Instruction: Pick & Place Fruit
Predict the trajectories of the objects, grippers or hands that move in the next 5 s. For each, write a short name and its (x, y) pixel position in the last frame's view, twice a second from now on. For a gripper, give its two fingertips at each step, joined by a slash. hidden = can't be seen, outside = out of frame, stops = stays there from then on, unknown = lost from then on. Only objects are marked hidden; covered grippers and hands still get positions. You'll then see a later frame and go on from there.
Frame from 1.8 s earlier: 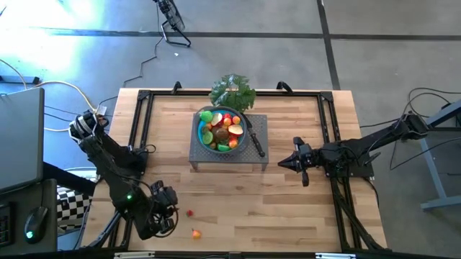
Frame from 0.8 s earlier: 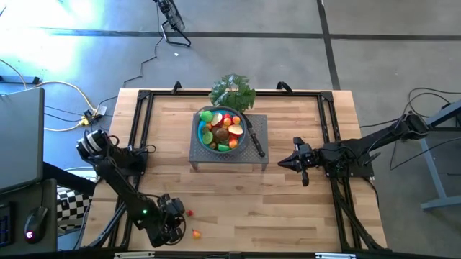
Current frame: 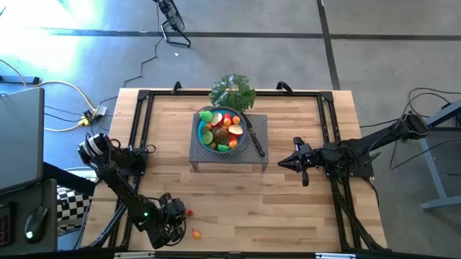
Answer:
small red strawberry: (189, 213) (189, 212) (192, 218) (213, 213) (226, 186) (232, 153) (233, 139) (231, 137) stops
robot's left gripper: (185, 213)/(186, 217) (186, 214)/(186, 215) (188, 221)/(188, 221) (207, 217)/(207, 217) (223, 189)/(223, 189) (227, 155)/(227, 155) (224, 138)/(224, 138) (224, 136)/(225, 138) (221, 142)/(222, 144) (218, 173)/(218, 173) (211, 207)/(211, 207)

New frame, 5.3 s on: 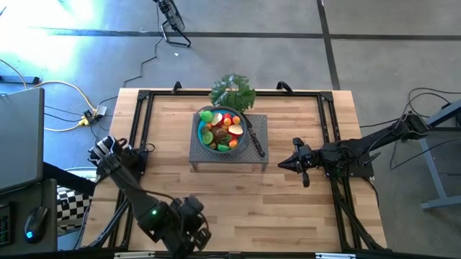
robot's left gripper: (205, 219)/(205, 219) (197, 229)/(197, 229) (193, 237)/(193, 237) (186, 235)/(192, 236) (188, 238)/(201, 242) (188, 237)/(202, 238) (191, 233)/(205, 234) (190, 234)/(204, 235) (193, 234)/(202, 234) stops

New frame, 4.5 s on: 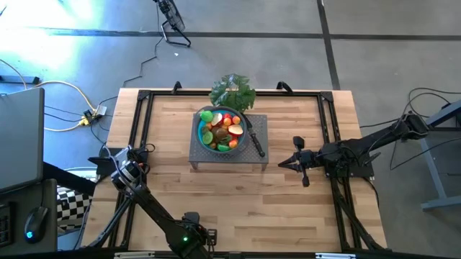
small orange fruit: hidden hidden hidden (223, 175) (225, 163) (228, 148) (230, 133) (229, 130) (227, 131) (223, 134) (219, 139)
robot's left gripper: (194, 234)/(200, 235) (195, 234)/(201, 235) (210, 216)/(216, 218) (222, 183)/(227, 187) (219, 149)/(224, 153) (211, 134)/(216, 138) (210, 132)/(217, 138) (215, 134)/(217, 136) (221, 134)/(222, 135) (223, 131)/(224, 132) (237, 164)/(236, 166)
robot's right gripper: (278, 166)/(278, 166) (278, 166)/(278, 166) (278, 166)/(278, 166) (278, 166)/(278, 166) (278, 166)/(278, 166) (278, 164)/(278, 164) (278, 158)/(278, 158) stops

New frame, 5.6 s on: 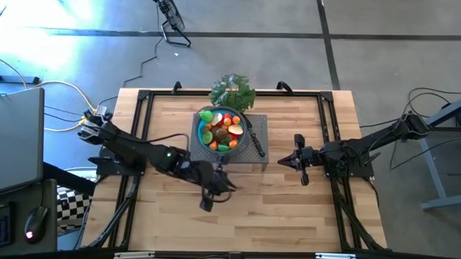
robot's left gripper: (237, 187)/(236, 189) (215, 183)/(214, 185) (192, 173)/(191, 174) (171, 168)/(171, 169) (162, 171)/(162, 172) (169, 180)/(168, 181) (172, 181)/(171, 183) (175, 178)/(174, 179) stops
robot's right gripper: (278, 163)/(278, 162) (278, 162)/(278, 162) (280, 161)/(280, 161) (281, 160)/(281, 160) (281, 160)/(281, 160) (282, 159)/(282, 158) (289, 155)/(289, 155) (302, 149)/(302, 149) (301, 146)/(301, 146) (297, 156)/(297, 156) (293, 160)/(293, 160)

